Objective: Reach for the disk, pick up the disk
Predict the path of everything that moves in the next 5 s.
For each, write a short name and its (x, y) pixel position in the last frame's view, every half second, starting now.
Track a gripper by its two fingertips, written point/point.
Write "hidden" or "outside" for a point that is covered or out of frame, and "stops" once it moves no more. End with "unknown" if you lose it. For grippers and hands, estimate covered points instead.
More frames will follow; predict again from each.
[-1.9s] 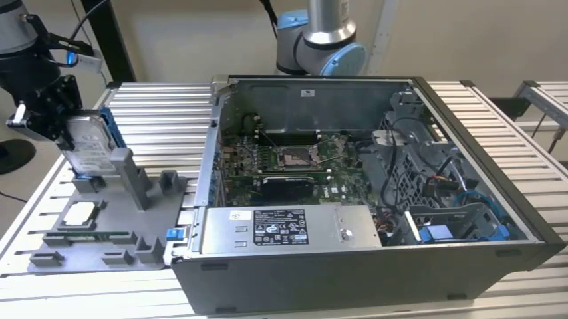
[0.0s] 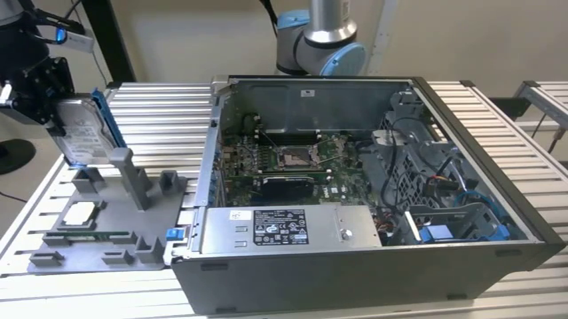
hard disk in blue caddy: (87, 132) (85, 128) (83, 124) (80, 118) (77, 113) (74, 108) (72, 103) (70, 98) (67, 93) (65, 89) (62, 84)
black robot gripper: (59, 136)/(65, 127) (56, 132)/(62, 123) (53, 127)/(60, 119) (50, 122)/(56, 114) (47, 117)/(53, 109) (44, 112)/(50, 104) (40, 107)/(47, 99) (37, 102)/(44, 94) (34, 98)/(41, 90) (31, 93)/(38, 85) (28, 89)/(35, 81)

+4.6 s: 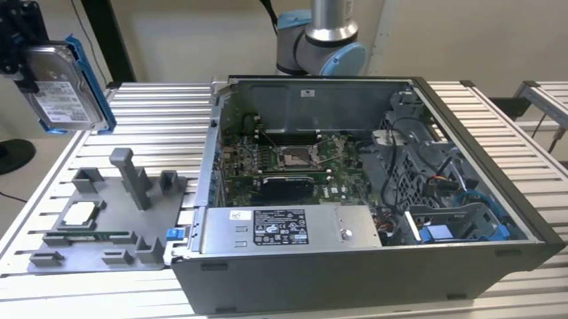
hard disk in blue caddy: (65, 88) (62, 84) (59, 80) (57, 76) (56, 72) (54, 69) (52, 66) (50, 62) (48, 58) (46, 54) (44, 50)
black robot gripper: (30, 92)/(37, 84) (27, 88)/(34, 80) (25, 84)/(32, 76) (22, 81)/(29, 73) (20, 77)/(27, 69) (18, 73)/(25, 66) (16, 70)/(23, 63) (14, 67)/(21, 59) (11, 62)/(19, 55) (9, 58)/(16, 51) (6, 54)/(14, 47)

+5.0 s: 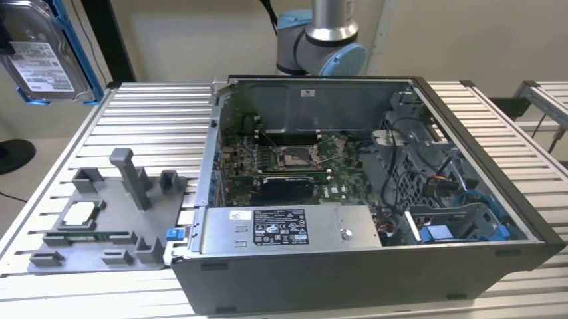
hard disk in blue caddy: (44, 50) (41, 46) (38, 41) (35, 37) (35, 36) (36, 35) (41, 35) (49, 35) (57, 35) (66, 35) (75, 35)
black robot gripper: (6, 54)/(14, 47) (4, 49)/(12, 42) (1, 44)/(9, 37) (0, 40)/(6, 33) (0, 38)/(5, 32) (0, 38)/(6, 32) (4, 38)/(11, 32) (12, 38)/(20, 32) (21, 38)/(29, 32) (30, 38)/(37, 32) (40, 38)/(47, 32)

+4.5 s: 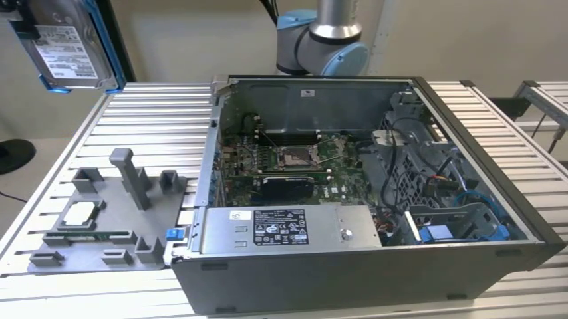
hard disk in blue caddy: (66, 35) (75, 35) (83, 35) (92, 35) (101, 35) (111, 35) (121, 35) (131, 35) (142, 35) (152, 35) (162, 35)
black robot gripper: (30, 38)/(37, 32) (40, 38)/(47, 32) (50, 38)/(57, 32) (61, 38)/(68, 32) (71, 38)/(78, 32) (81, 38)/(88, 32) (92, 38)/(98, 32) (103, 38)/(108, 32) (114, 38)/(119, 32) (124, 38)/(129, 32) (135, 38)/(139, 32)

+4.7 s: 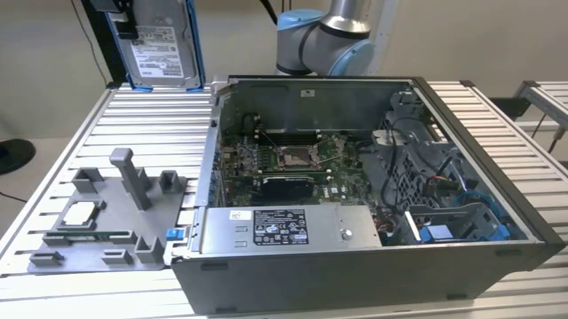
hard disk in blue caddy: (156, 35) (166, 35) (177, 35) (187, 35) (198, 35) (209, 35) (221, 35) (231, 35) (241, 35) (251, 35) (261, 35)
black robot gripper: (129, 38)/(133, 32) (139, 38)/(144, 32) (150, 38)/(154, 32) (161, 38)/(165, 32) (172, 38)/(175, 32) (184, 38)/(187, 32) (196, 38)/(199, 32) (207, 38)/(209, 32) (218, 38)/(219, 32) (228, 38)/(230, 32) (239, 38)/(240, 32)

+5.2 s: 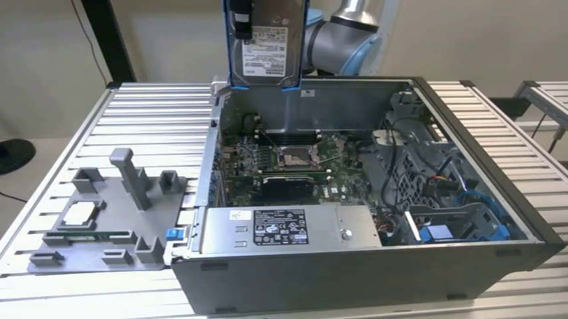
hard disk in blue caddy: (265, 35) (275, 35) (285, 35) (294, 35) (304, 35) (313, 35) (323, 35) (332, 35) (341, 35) (350, 35) (359, 35)
black robot gripper: (243, 38)/(244, 32) (253, 38)/(254, 32) (263, 38)/(263, 32) (273, 38)/(273, 32) (283, 38)/(283, 32) (293, 38)/(293, 32) (302, 38)/(301, 32) (311, 38)/(310, 32) (320, 38)/(319, 32) (329, 38)/(328, 32) (338, 38)/(336, 32)

